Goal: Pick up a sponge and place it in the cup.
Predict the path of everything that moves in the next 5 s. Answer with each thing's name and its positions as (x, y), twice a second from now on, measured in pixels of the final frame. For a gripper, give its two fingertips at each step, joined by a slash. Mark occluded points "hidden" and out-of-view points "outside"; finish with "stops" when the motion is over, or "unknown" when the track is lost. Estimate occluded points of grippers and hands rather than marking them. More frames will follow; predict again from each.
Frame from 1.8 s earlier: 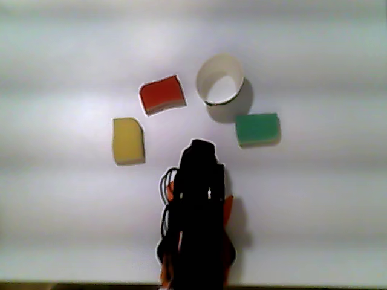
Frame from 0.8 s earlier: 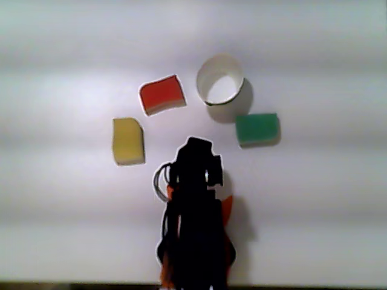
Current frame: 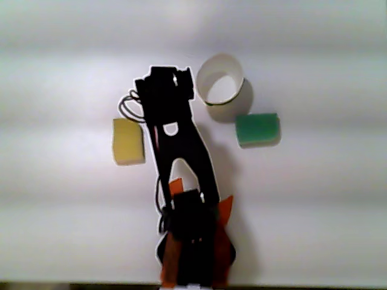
red sponge: hidden (163, 95) (161, 95) (160, 95) (162, 99) (165, 101) (177, 90) (201, 76) (224, 67) hidden (220, 75)
black robot gripper: (166, 91)/(166, 98) (161, 85)/(162, 111) (161, 84)/(161, 110) (160, 84)/(161, 109) (163, 90)/(163, 109) (167, 96)/(166, 109) (179, 85)/(177, 97) (202, 71)/(200, 84) (226, 62)/(223, 75) (220, 63)/(216, 76) (217, 50)/(212, 76)

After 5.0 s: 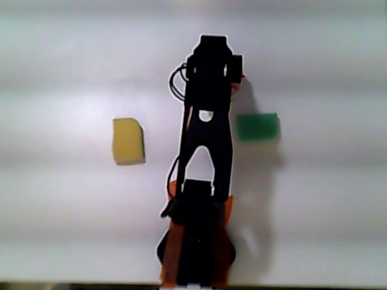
black robot gripper: (217, 50)/(212, 76) (206, 92)/(200, 117) (192, 126)/(190, 143) (195, 118)/(193, 125) (199, 140)/(198, 145) (200, 146)/(199, 150) stops

